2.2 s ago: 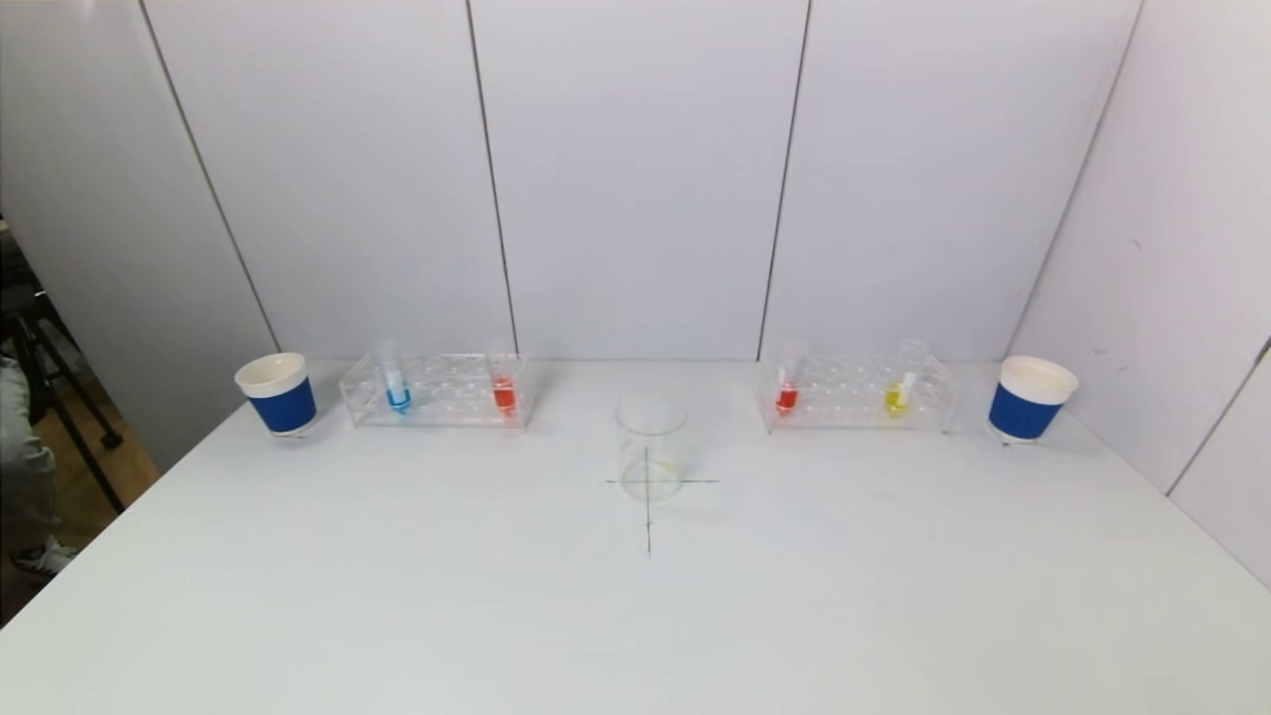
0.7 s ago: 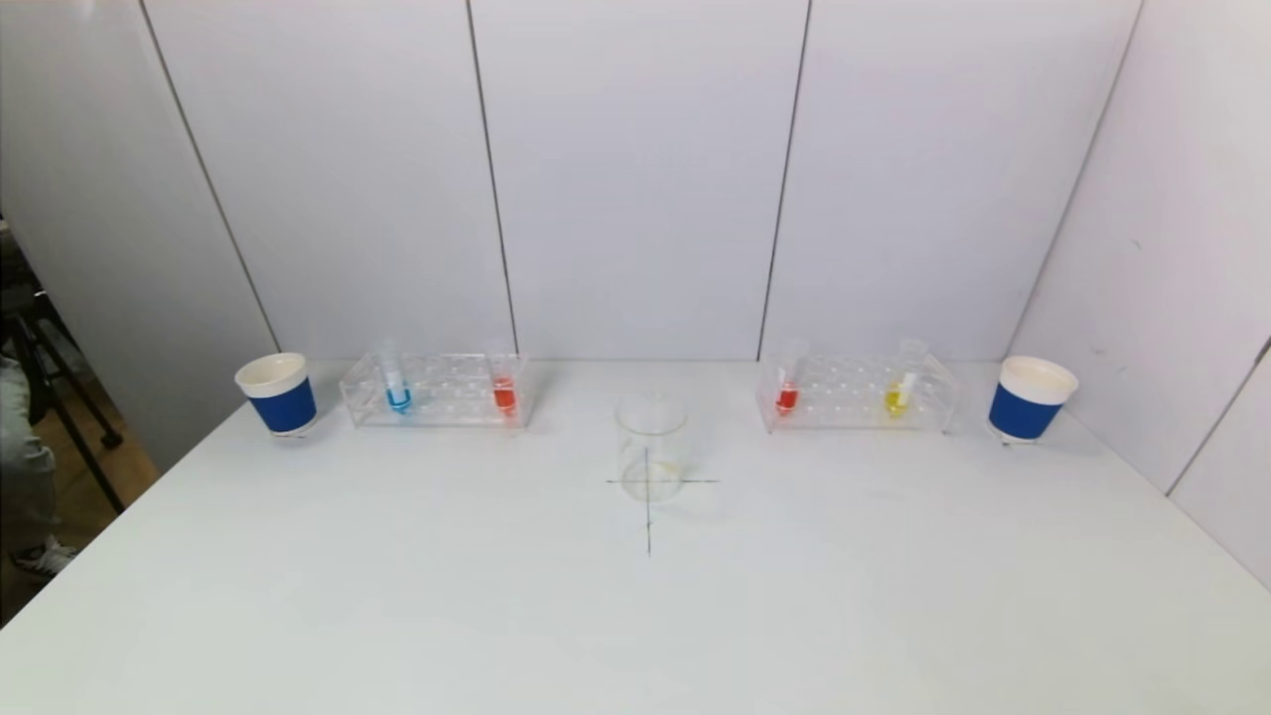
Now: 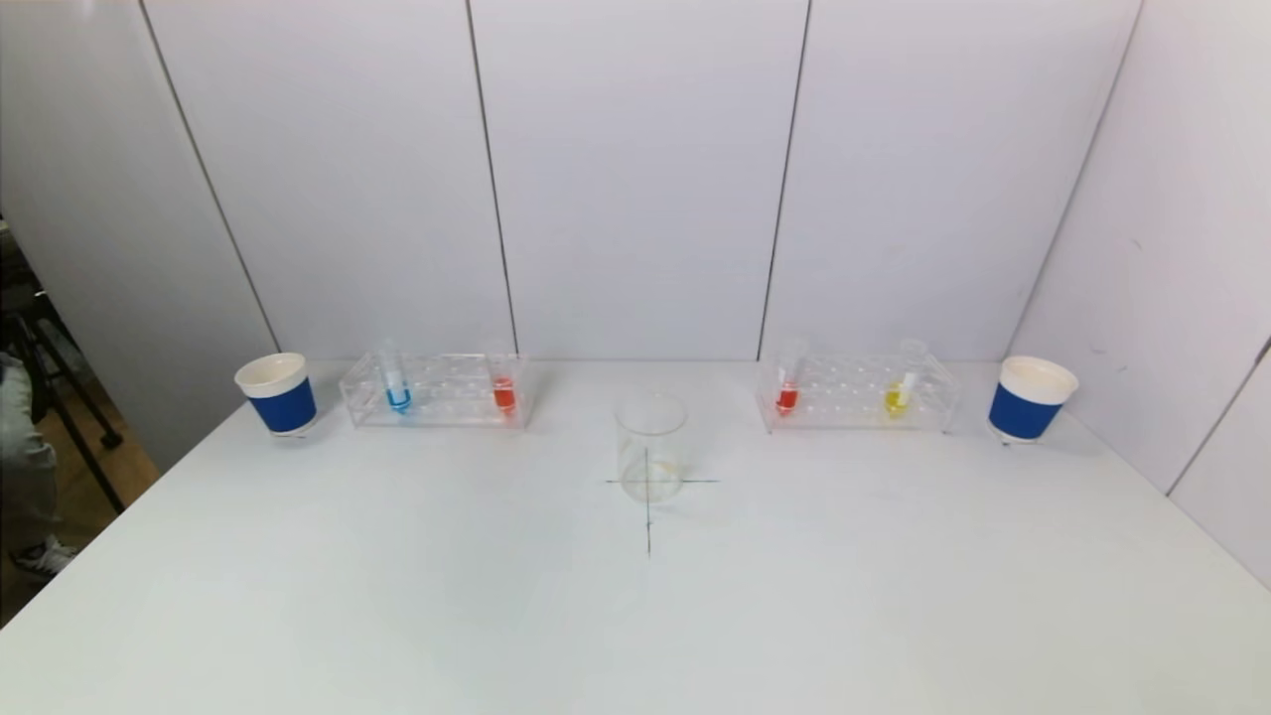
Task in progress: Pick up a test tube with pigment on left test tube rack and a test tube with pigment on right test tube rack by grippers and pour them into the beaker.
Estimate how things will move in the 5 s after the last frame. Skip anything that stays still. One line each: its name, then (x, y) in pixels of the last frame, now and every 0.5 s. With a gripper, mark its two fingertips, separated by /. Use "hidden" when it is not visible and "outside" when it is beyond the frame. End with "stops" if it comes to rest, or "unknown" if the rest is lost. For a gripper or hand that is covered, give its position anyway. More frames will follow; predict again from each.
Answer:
robot's left gripper: outside (78, 328)/(218, 344) (210, 345)/(328, 353) (303, 346)/(405, 349) (379, 362)/(470, 367) (430, 375)/(511, 380) (449, 369)/(526, 374) (442, 356)/(517, 358) stops

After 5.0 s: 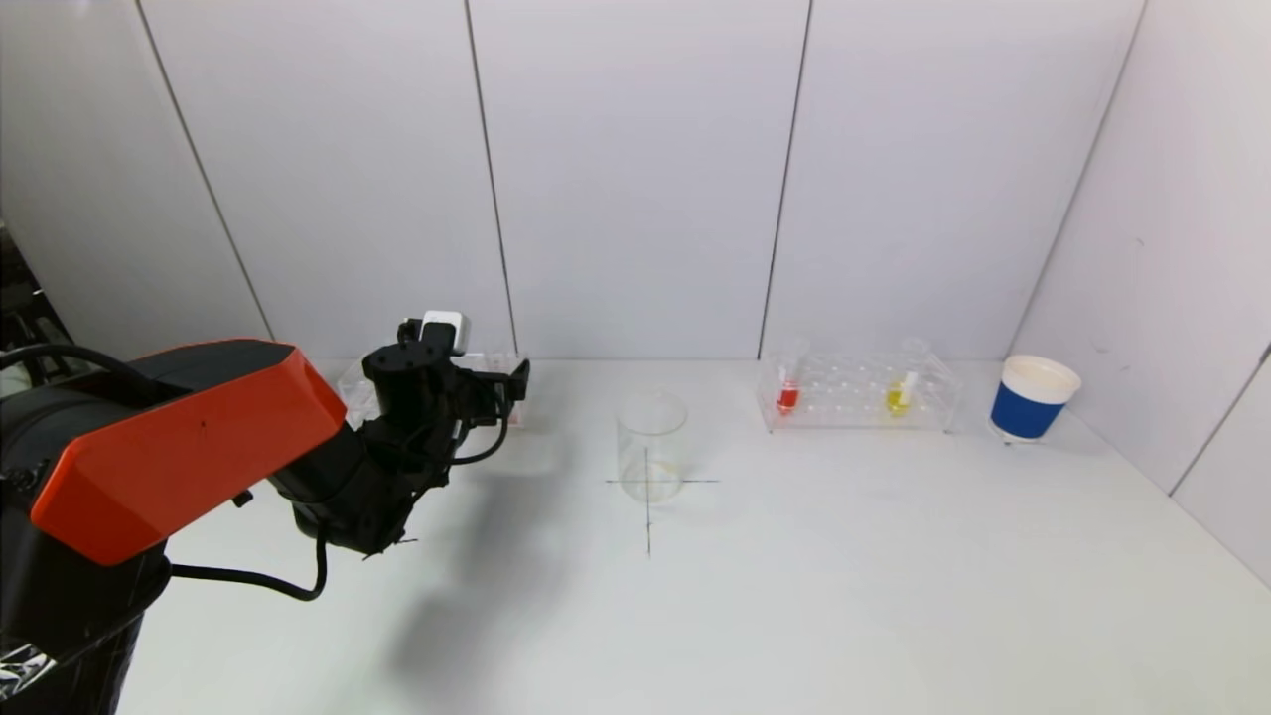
test tube with orange-red pigment: (502, 381) (502, 381) (502, 381) (502, 381) (502, 381) (502, 381) (502, 381) (502, 380) (500, 379) (498, 374) (490, 346)
robot's left gripper: (445, 352)/(519, 354) (446, 353)/(520, 356) (451, 352)/(524, 357) (457, 345)/(529, 350) (459, 345)/(531, 349) (459, 347)/(531, 351) (459, 347)/(531, 351) (472, 348)/(518, 351) (487, 348)/(503, 349) (486, 347)/(502, 348) (477, 314)/(494, 315)

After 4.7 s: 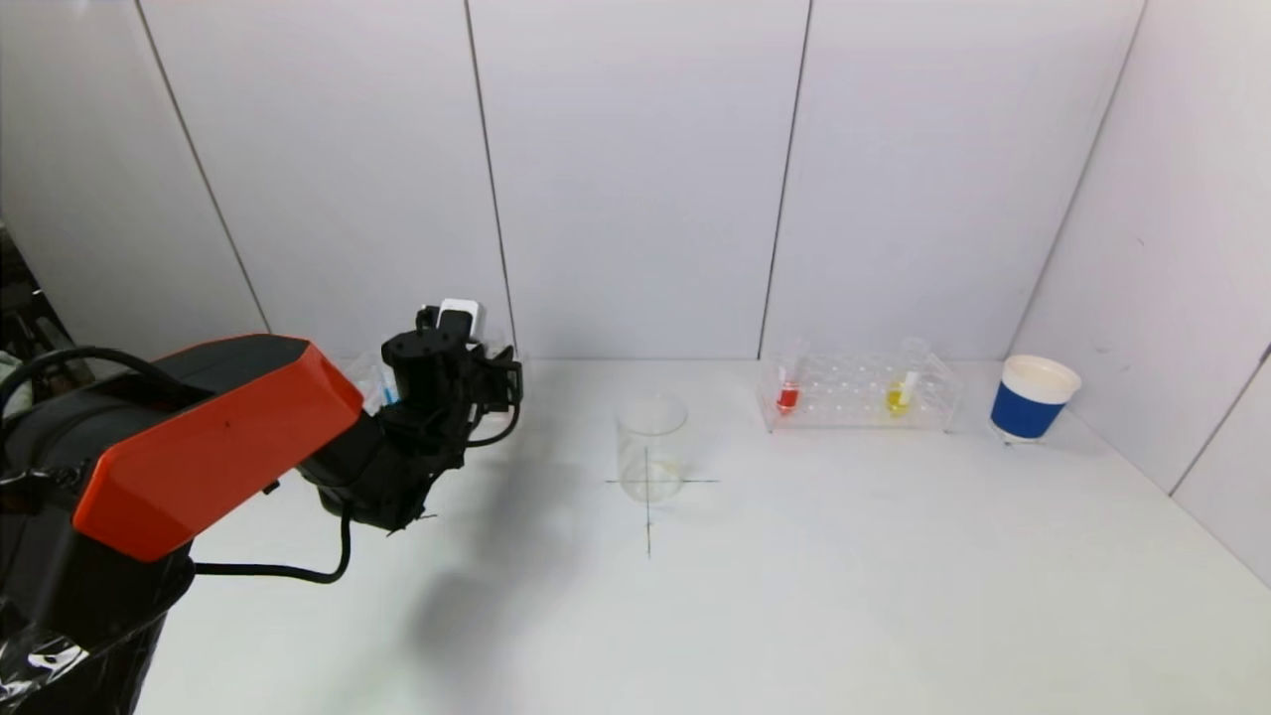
test tube with orange-red pigment: (496, 369) (483, 325) (482, 274) (485, 227) (553, 233) (597, 251) (612, 281) (627, 312) (638, 329) (645, 337) (643, 339)
robot's left gripper: (484, 337)/(500, 338) (470, 292)/(488, 293) (452, 239)/(471, 240) (474, 181)/(495, 183) (559, 187)/(575, 193) (616, 197)/(627, 208) (634, 255)/(639, 273) (642, 290)/(644, 310) (656, 309)/(658, 330) (657, 317)/(658, 337) (653, 320)/(653, 339)

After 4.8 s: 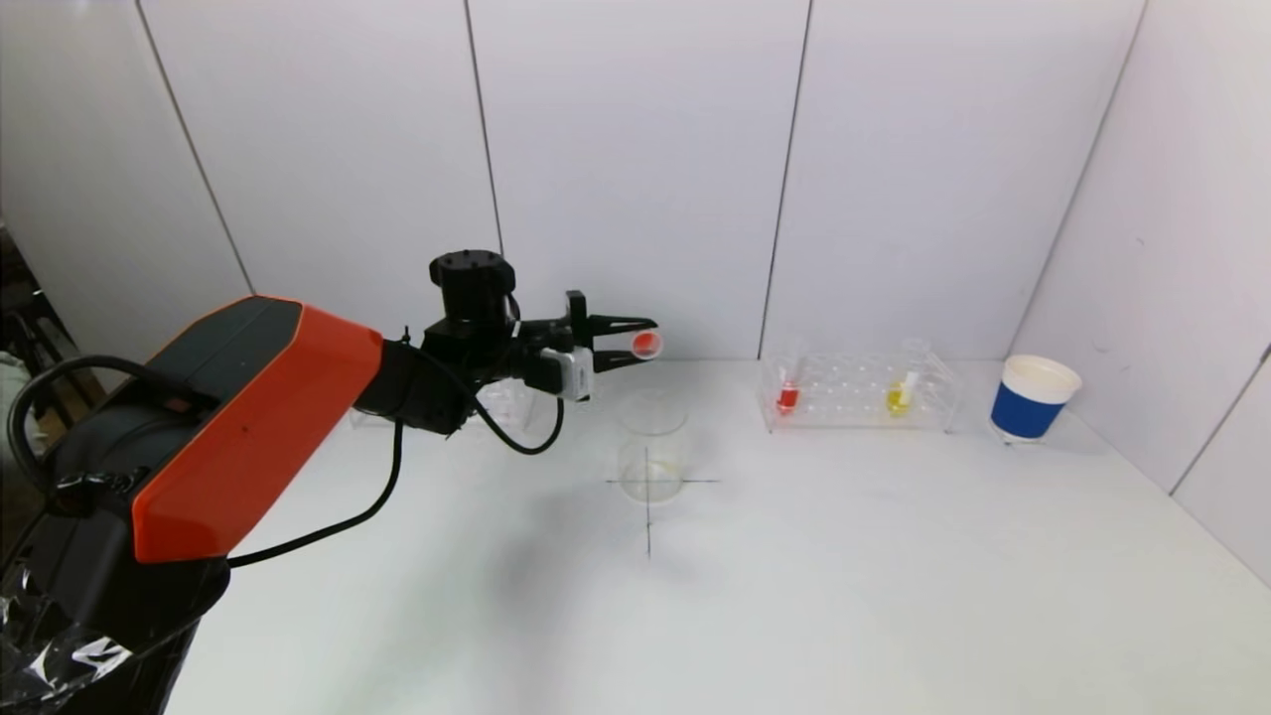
test tube with orange-red pigment: (645, 340) (640, 338) (641, 337) (643, 336) (642, 337) (642, 337) (641, 338) (641, 335) (624, 283) (563, 232) (461, 215)
robot's left gripper: (655, 318)/(655, 338) (653, 321)/(653, 339) (656, 318)/(656, 335) (656, 320)/(656, 337) (655, 325)/(654, 341) (653, 325)/(651, 340) (652, 325)/(651, 340) (651, 322)/(650, 337) (634, 262)/(636, 280) (558, 177)/(570, 194) (467, 170)/(485, 181)

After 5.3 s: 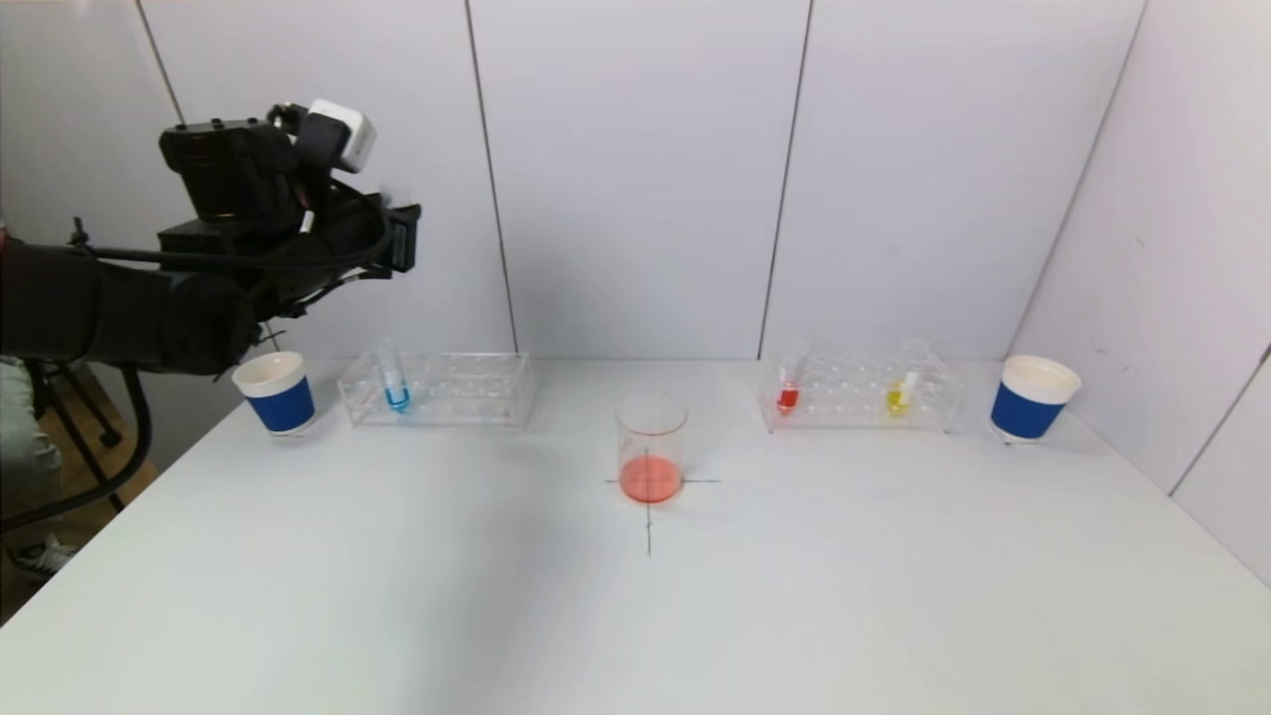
test tube with orange-red pigment: (385, 228) (247, 260) (205, 292) (212, 318) (237, 336) (254, 349) stops
robot's left gripper: (381, 189)/(401, 194) (227, 229)/(250, 229) (186, 267)/(209, 266) (193, 295)/(215, 294) (221, 311)/(242, 310) (240, 327)/(259, 325) stops

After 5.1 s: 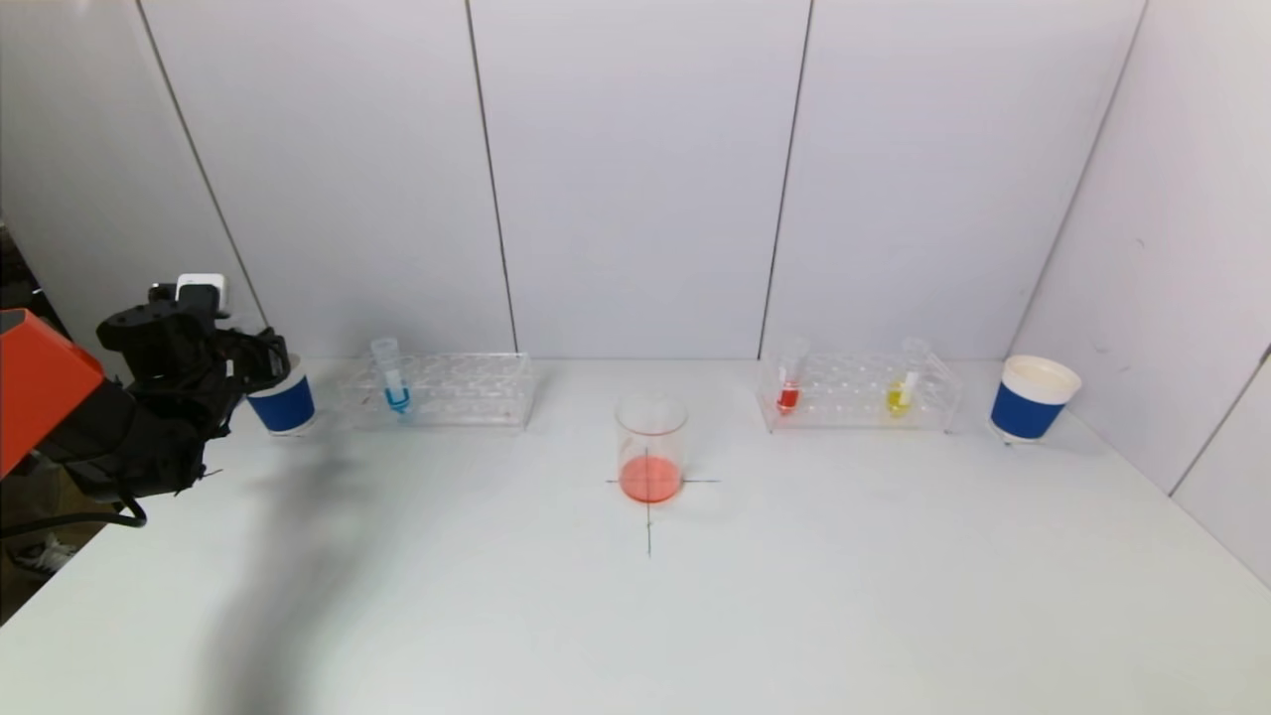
test tube with orange-red pigment: (260, 353) (273, 371) (284, 383) stops
robot's left gripper: (239, 326)/(261, 325) (213, 326)/(285, 322) (200, 320)/(287, 314) (203, 296)/(299, 294) (187, 318)/(305, 324) (78, 425)/(227, 438) outside/(67, 571) outside outside outside outside

